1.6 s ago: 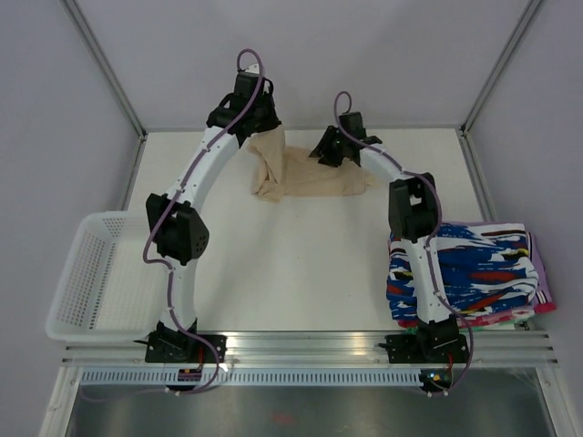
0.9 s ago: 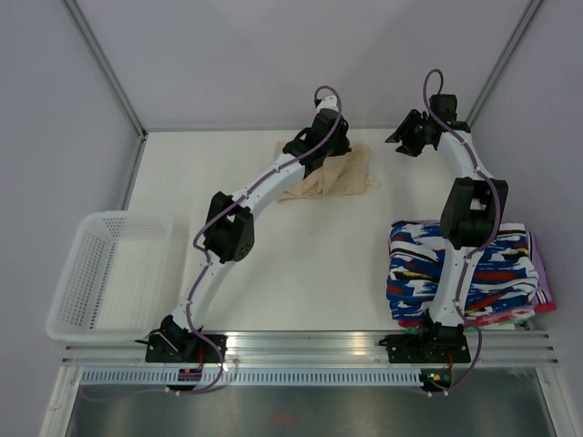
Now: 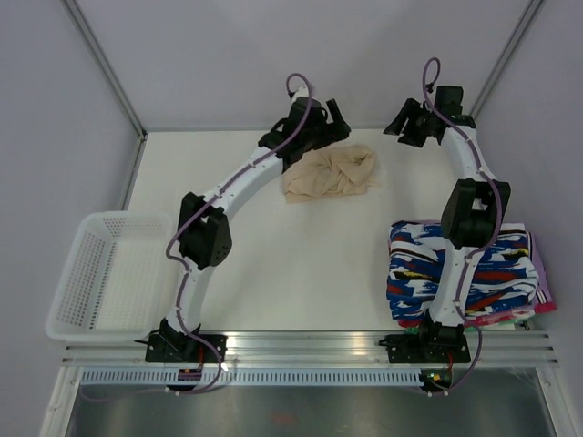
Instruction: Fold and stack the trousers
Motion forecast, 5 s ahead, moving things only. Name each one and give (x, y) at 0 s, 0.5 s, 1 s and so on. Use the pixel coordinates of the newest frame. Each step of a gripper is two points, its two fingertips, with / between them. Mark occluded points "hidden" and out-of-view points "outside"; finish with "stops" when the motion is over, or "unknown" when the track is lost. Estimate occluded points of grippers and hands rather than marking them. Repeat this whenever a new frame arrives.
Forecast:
robot's left gripper: (322, 140)/(347, 130) (280, 178)/(300, 168) (290, 173)/(308, 168) (291, 176)/(309, 172) (299, 183)/(315, 181) (299, 188)/(315, 188) (299, 180)/(315, 179) (285, 173)/(301, 170) (287, 175)/(303, 170) stops
robot's right gripper: (383, 132)/(396, 140) (322, 146)/(341, 139) (337, 151)/(350, 141) (337, 159)/(346, 152) (351, 145)/(351, 145) (378, 134)/(378, 134) (362, 151)/(385, 155) (364, 191)/(385, 198) (369, 180)/(381, 187) (380, 194)/(380, 194) (382, 195)/(394, 196)

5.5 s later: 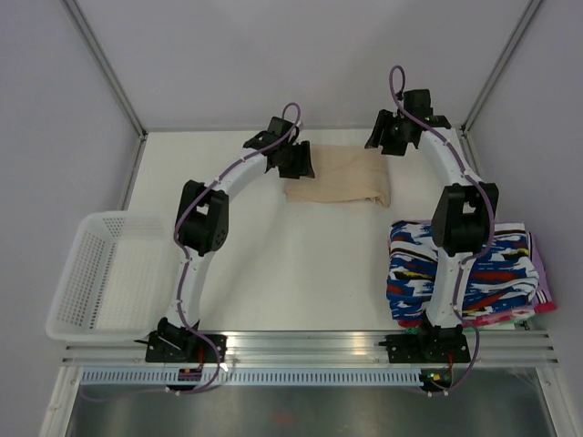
beige trousers: (337, 174) (337, 174) (337, 175) (335, 176) (334, 177) (331, 177) (327, 177) (333, 175) (394, 164) (446, 238) (444, 252)
robot's left gripper: (300, 177)/(313, 176) (310, 188)/(320, 189) (307, 195)/(308, 195) (291, 178)/(309, 177) (270, 178)/(285, 168) (282, 184)/(295, 176) (290, 181)/(290, 181) (286, 170)/(286, 170) (330, 150)/(330, 150) (407, 212)/(407, 212) (400, 245)/(400, 245)
robot's right gripper: (366, 147)/(381, 152) (361, 166)/(374, 172) (368, 161)/(384, 168) (372, 163)/(394, 172) (362, 169)/(381, 178) (344, 174)/(356, 179) (349, 180)/(349, 180) (353, 164)/(353, 164) (429, 123)/(429, 123) (490, 212)/(490, 212) (491, 241)/(491, 241)

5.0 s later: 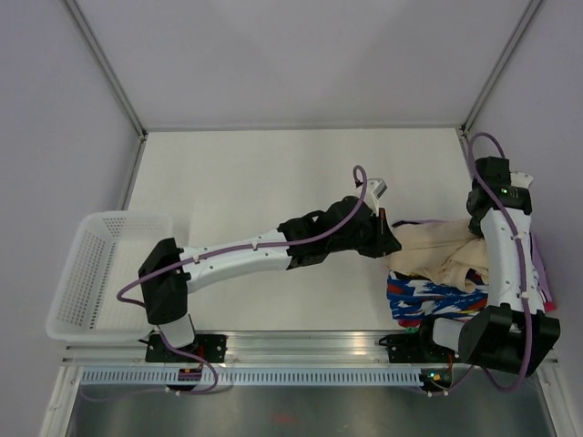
beige trousers: (443, 252) (493, 241) (491, 242) (495, 244) (496, 242) (487, 231) (466, 213) (450, 235) (440, 249) stops
robot's left gripper: (400, 245)/(400, 245) (414, 236)/(414, 236) (434, 253)/(456, 256) (458, 249)/(478, 245) (459, 242)/(467, 240) (466, 245)/(466, 245) (423, 199)/(423, 199) (398, 222)/(398, 222) (387, 233)/(402, 233) (331, 175)/(360, 177) (252, 134)/(277, 129)
robot's right gripper: (492, 241)/(492, 241) (536, 213)/(536, 213) (516, 224)/(516, 224) (519, 215)/(519, 215) (523, 212)/(523, 212) (527, 208)/(527, 208) (528, 178)/(528, 178) (485, 230)/(485, 230) (479, 222)/(517, 232) (471, 171)/(511, 186) (439, 128)/(470, 139)

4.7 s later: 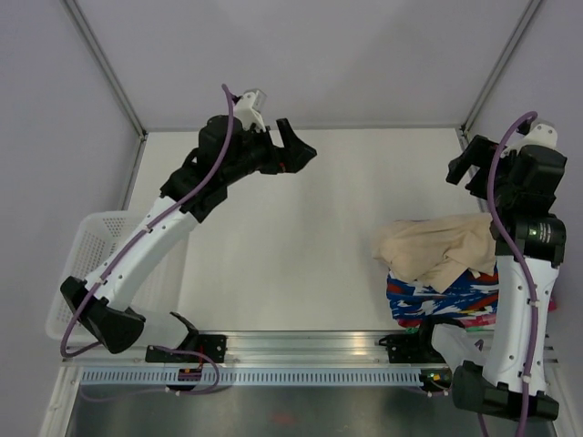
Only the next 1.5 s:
robot's left gripper: (288, 152)/(315, 152) (224, 121)/(251, 116) (188, 141)/(221, 141) (188, 146)/(222, 144)
robot's right gripper: (451, 163)/(486, 175) (443, 114)/(474, 123) (424, 123)/(451, 130) (417, 123)/(444, 130)

